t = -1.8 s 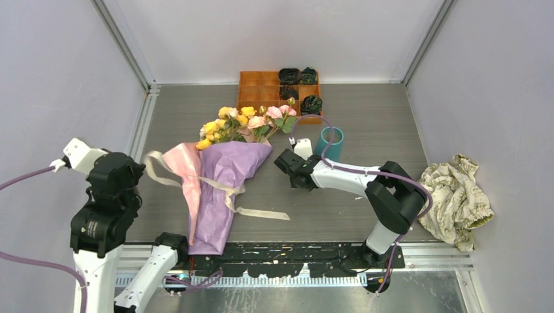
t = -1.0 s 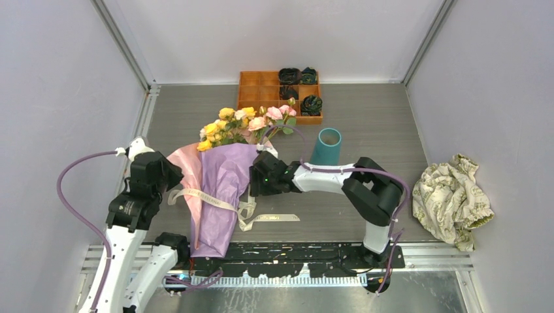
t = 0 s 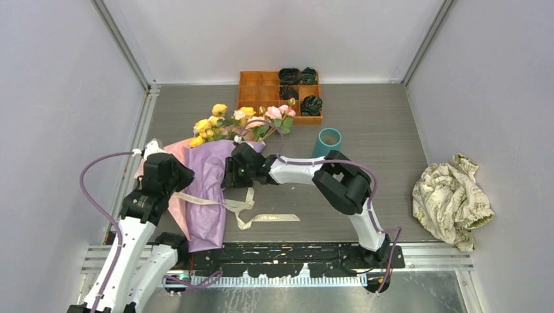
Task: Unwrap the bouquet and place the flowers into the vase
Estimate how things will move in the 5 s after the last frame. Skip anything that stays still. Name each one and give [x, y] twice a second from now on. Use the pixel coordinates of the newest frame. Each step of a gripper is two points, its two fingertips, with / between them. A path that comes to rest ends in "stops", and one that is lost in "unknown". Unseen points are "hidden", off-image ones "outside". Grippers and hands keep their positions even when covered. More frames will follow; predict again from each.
cream ribbon: [235, 208] [235, 206] [261, 213] [270, 221] [272, 227] [274, 231] [275, 232] [277, 234] [279, 237] [281, 239] [282, 241]
purple and pink wrapping paper: [201, 188] [204, 186] [233, 192] [238, 194] [238, 195] [238, 196] [238, 197] [238, 198] [241, 201] [247, 201] [248, 201]
peach rose stem: [232, 158] [234, 158] [250, 162] [255, 165] [257, 166] [258, 166] [258, 166] [259, 166] stops
pink rose stem: [249, 151] [250, 150] [261, 150] [265, 152] stops
yellow flower bunch: [213, 155] [216, 154] [229, 159] [233, 161] [234, 161] [235, 161] [237, 160] stops
robot's left gripper: [189, 173]/[191, 172] [201, 178]/[203, 176] [208, 178]/[209, 177] [210, 177]/[212, 176] [222, 179]/[223, 179] [224, 178]/[225, 177] [236, 166]/[237, 166] [247, 150]/[248, 149] [224, 151]/[226, 151] [244, 170]/[246, 170] [283, 149]/[284, 149]
robot's right gripper: [223, 185]/[234, 185] [240, 165]/[240, 165] [267, 156]/[275, 157] [263, 162]/[276, 158] [273, 209]/[285, 204] [289, 240]/[300, 234] [267, 212]/[289, 202] [272, 188]/[277, 186] [300, 177]/[304, 176] [305, 177]/[315, 175] [313, 174]/[330, 174]

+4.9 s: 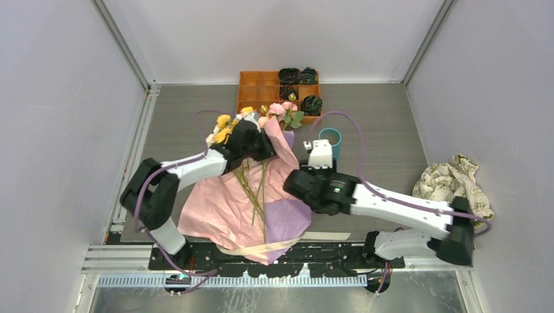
purple and pink wrapping paper: [248, 201] [249, 201] [248, 201] [248, 201] [248, 201] [237, 197] [222, 194] [230, 196] [234, 197] [234, 199] [234, 203]
peach rose stem: [263, 168] [263, 168] [263, 168] [263, 168] [263, 168] [253, 167] [246, 165] [251, 166] stops
yellow flower bunch: [241, 162] [241, 162] [241, 162] [239, 163] [239, 163] [230, 162] [222, 160] [224, 162] stops
robot's left gripper: [278, 152]/[279, 152] [295, 155]/[296, 155] [258, 152]/[259, 152] [217, 190]/[218, 189] [222, 198]/[223, 197] [211, 192]/[212, 191] [213, 188]/[214, 188] [219, 190]/[219, 190] [220, 191]/[221, 191] [224, 189]/[224, 188] [246, 199]/[247, 198]
robot's right gripper: [311, 176]/[327, 175] [313, 180]/[330, 178] [279, 194]/[294, 187] [252, 204]/[266, 196] [266, 198]/[278, 193] [244, 197]/[256, 194] [226, 192]/[239, 189] [251, 207]/[263, 202] [259, 214]/[265, 212] [278, 251]/[285, 247] [290, 258]/[300, 253]

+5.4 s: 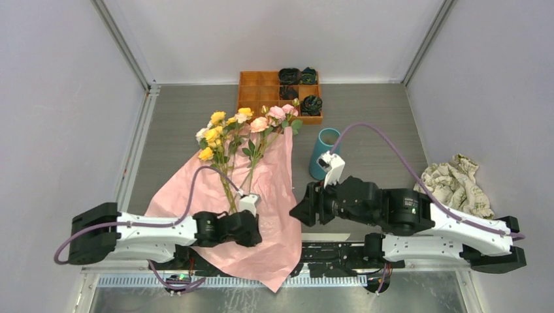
peach rose stem: [254, 167] [254, 167] [254, 167] [254, 167] [254, 167] [255, 167] [256, 167] [259, 143] [286, 100] [323, 72] [351, 55]
robot's left gripper: [260, 238]/[261, 238] [293, 259]/[293, 260] [278, 244]/[278, 244] [202, 182]/[203, 182] [199, 183]/[201, 183] [195, 185]/[197, 185] [199, 185]/[201, 186] [199, 185]/[202, 186] [204, 185]/[207, 186] [207, 185]/[212, 186] [208, 185]/[212, 186]
robot's right gripper: [289, 213]/[301, 206] [261, 170]/[278, 164] [262, 143]/[278, 140] [241, 143]/[252, 143] [252, 151]/[262, 152] [249, 148]/[257, 148] [255, 151]/[255, 151] [245, 128]/[245, 128] [282, 96]/[282, 95] [338, 55]/[338, 55] [345, 45]/[345, 45]

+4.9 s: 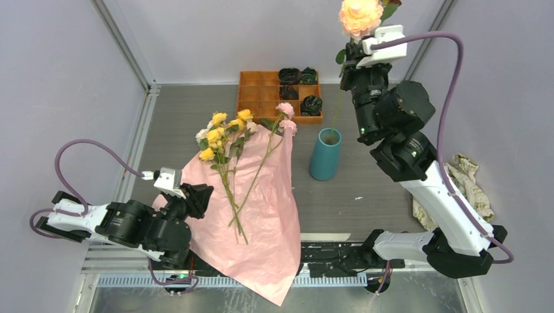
peach rose stem: [350, 52] [357, 73] [364, 94] [363, 106] [348, 104] [352, 106] [363, 108] [332, 97] [339, 99] [339, 88] [330, 88]
robot's left gripper: [208, 185]/[212, 186] [207, 184]/[213, 185] [206, 181]/[213, 183] [210, 179]/[218, 181] [204, 177]/[214, 179] [210, 173]/[221, 176] [227, 169]/[238, 171] [239, 165]/[248, 166] [247, 164]/[256, 166] [248, 164]/[256, 166] [251, 163]/[264, 166]
robot's right gripper: [350, 43]/[350, 43] [332, 82]/[333, 82] [339, 97]/[349, 96] [329, 109]/[358, 107] [310, 112]/[340, 110] [311, 119]/[341, 117] [323, 122]/[356, 121] [295, 116]/[324, 113] [307, 129]/[333, 125] [309, 153]/[332, 147] [333, 140]/[364, 136]

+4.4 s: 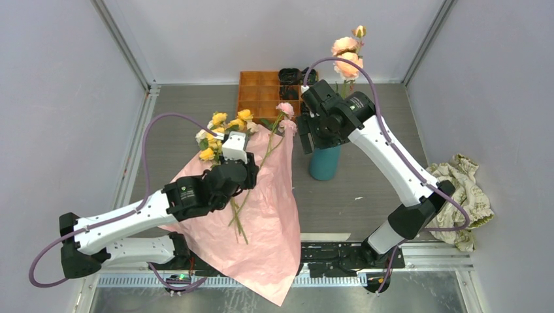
peach rose stem: [340, 88] [331, 88] [324, 88] stops
pink rose stem: [264, 158] [264, 158] [264, 158] [264, 158] [264, 158] [263, 159] [249, 128] [255, 91] [305, 61] [328, 56] [335, 59]
robot's left gripper: [247, 164]/[256, 166] [251, 165]/[262, 167] [261, 128]/[278, 130] [265, 143]/[277, 147] [263, 149]/[275, 152] [269, 149]/[269, 149] [254, 122]/[255, 122] [248, 86]/[249, 86] [314, 51]/[315, 51] [348, 41]/[349, 42] [348, 41]/[348, 42]
robot's right gripper: [308, 152]/[332, 146] [327, 141]/[358, 137] [342, 136]/[374, 135] [344, 139]/[374, 138] [343, 141]/[374, 141] [344, 143]/[374, 144] [349, 145]/[379, 146] [355, 148]/[384, 150] [373, 153]/[401, 155] [378, 156]/[407, 157] [372, 152]/[402, 153]

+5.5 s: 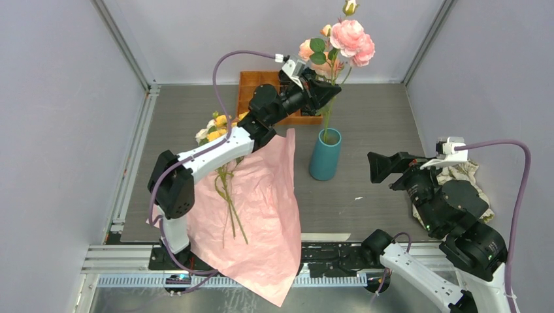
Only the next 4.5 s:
pink rose stem: [336, 76] [335, 83] [334, 89] [336, 90] [348, 90] [353, 91] stops
yellow flower bunch: [227, 165] [227, 165] [227, 165] [227, 165] [227, 165] [227, 165] [227, 165] [222, 166] [199, 168] [239, 177]
robot's left gripper: [338, 85]/[339, 86] [323, 98]/[332, 104] [285, 123]/[297, 131] [181, 132]/[192, 132] [156, 144]/[168, 143] [147, 151]/[158, 149] [140, 154]/[150, 151] [139, 154]/[149, 152] [142, 154]/[151, 152] [151, 153]/[161, 151]
robot's right gripper: [368, 151]/[398, 152] [365, 151]/[394, 152] [354, 145]/[382, 144] [267, 142]/[292, 133] [209, 175]/[232, 162] [215, 179]/[233, 172] [211, 172]/[226, 167] [222, 178]/[224, 177] [204, 184]/[205, 183] [226, 185]/[238, 179]

